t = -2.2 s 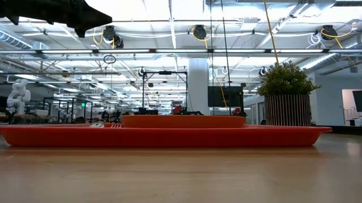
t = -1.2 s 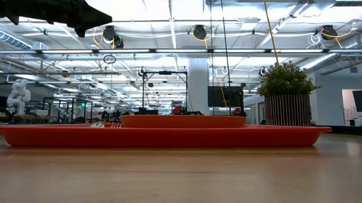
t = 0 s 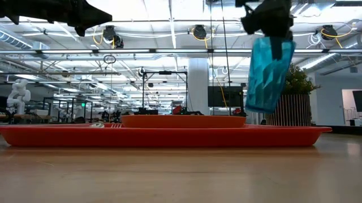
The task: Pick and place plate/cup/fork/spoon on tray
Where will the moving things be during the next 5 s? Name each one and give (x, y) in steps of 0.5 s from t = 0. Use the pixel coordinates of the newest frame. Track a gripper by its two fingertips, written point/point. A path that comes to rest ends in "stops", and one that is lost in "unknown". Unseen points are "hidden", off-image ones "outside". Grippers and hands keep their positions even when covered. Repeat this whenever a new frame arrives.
blue translucent cup: (269, 74) (253, 85) (238, 95) (228, 99) (223, 99) (220, 100) stops
orange plate: (183, 125) (183, 125) (183, 125) (181, 125) (177, 125) (174, 125) stops
robot's left gripper: (112, 18)/(112, 17) (112, 18)/(112, 17) (112, 19)/(112, 18) (112, 18)/(112, 18) (113, 15)/(112, 15) (112, 21)/(112, 20) (112, 21)/(112, 20) (112, 23)/(112, 22) (112, 23)/(112, 22) (110, 36)/(110, 35) (96, 78)/(96, 77)
robot's right gripper: (277, 59)/(277, 59) (246, 71)/(246, 71) (243, 84)/(243, 84) (239, 85)/(239, 85) (229, 82)/(229, 82) (227, 87)/(227, 87) (227, 87)/(227, 87) (227, 87)/(228, 88) (228, 59)/(230, 62) (232, 2)/(231, 10) (305, 81)/(301, 84)

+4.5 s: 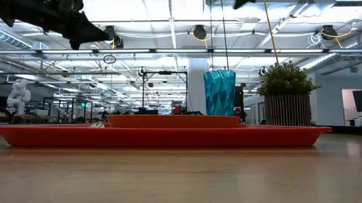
robot's left gripper: (110, 36)/(110, 35) (96, 78)/(96, 77) (95, 98)/(95, 97) (85, 111)/(84, 111) (84, 102)/(83, 101) (83, 122)/(82, 122) (86, 123)/(85, 123) (77, 134)/(75, 134) (75, 136)/(74, 136) (65, 137)/(63, 137) (100, 107)/(98, 107)
robot's right gripper: (232, 2)/(231, 10) (305, 81)/(301, 84) (298, 95)/(293, 97) (289, 93)/(284, 93) (289, 93)/(285, 94) (287, 92)/(283, 93) stops

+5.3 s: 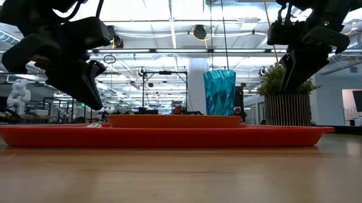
orange plate: (174, 125) (174, 125) (174, 125) (174, 125) (174, 125) (173, 125) (170, 125) (166, 125) stops
red tray: (163, 136) (163, 136) (163, 136) (163, 136) (163, 136) (162, 136) (158, 135) (154, 135) stops
robot's left gripper: (101, 108)/(99, 108) (104, 113)/(104, 114) (114, 116)/(113, 117) (116, 131)/(116, 132) (116, 131)/(116, 132) (102, 136)/(101, 137) (105, 134)/(104, 135) (107, 130)/(107, 131) (113, 124)/(112, 125) (98, 107)/(97, 107) (60, 99)/(58, 99)

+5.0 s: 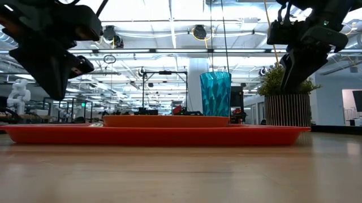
robot's left gripper: (60, 99)/(58, 99) (60, 120)/(57, 119) (71, 124)/(69, 124) (67, 138)/(65, 138) (64, 138)/(62, 138) (67, 137)/(65, 137) (68, 136)/(67, 137) (66, 137)/(64, 137) (80, 109)/(78, 109) (110, 83)/(109, 83) (116, 48)/(116, 47)
robot's right gripper: (285, 91)/(281, 92) (284, 90)/(280, 92) (284, 90)/(280, 92) (284, 90)/(280, 92) (284, 90)/(281, 92) (284, 90)/(280, 92) (284, 90)/(280, 92) (284, 90)/(280, 92) (284, 90)/(280, 92) (249, 65)/(244, 69) (229, 78)/(219, 76)

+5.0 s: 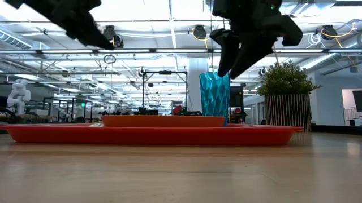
orange plate: (163, 125) (163, 125) (163, 125) (163, 125) (164, 125) (171, 125) stops
red tray: (151, 135) (151, 135) (151, 135) (151, 135) (152, 135) (161, 135) stops
robot's left gripper: (116, 48)/(116, 47) (102, 73)/(102, 73) (99, 73)/(99, 73) (99, 73)/(99, 73) (99, 73)/(99, 73) (99, 73)/(99, 73) (109, 50)/(109, 49) (93, 41)/(93, 40) (88, 47)/(88, 46) (84, 50)/(84, 50) (85, 56)/(85, 56)
robot's right gripper: (229, 78)/(219, 76) (248, 97)/(237, 96) (271, 122)/(259, 121) (279, 135)/(267, 133) (282, 137)/(270, 135) (290, 140)/(278, 137) (265, 80)/(257, 83) (267, 21)/(262, 27) (285, 48)/(284, 49) (295, 50)/(295, 50) (296, 45)/(296, 45)

